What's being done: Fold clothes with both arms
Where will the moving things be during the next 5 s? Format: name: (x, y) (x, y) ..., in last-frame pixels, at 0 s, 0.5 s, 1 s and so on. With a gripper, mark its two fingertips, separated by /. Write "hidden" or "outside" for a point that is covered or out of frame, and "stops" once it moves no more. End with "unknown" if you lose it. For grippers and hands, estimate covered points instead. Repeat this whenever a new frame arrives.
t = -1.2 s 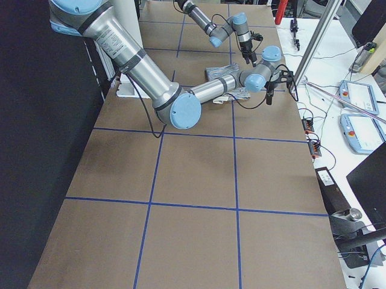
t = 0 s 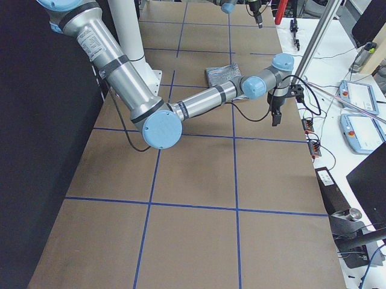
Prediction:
robot's left gripper: (257, 24)/(260, 29) outside/(248, 6) outside outside outside outside outside stops
robot's right gripper: (271, 112)/(274, 126) (255, 154)/(260, 172) (223, 177)/(224, 198) (210, 180)/(211, 201) (210, 186)/(210, 208) (206, 178)/(203, 199) (204, 186)/(200, 208) (206, 188)/(203, 209) (208, 186)/(206, 208) stops

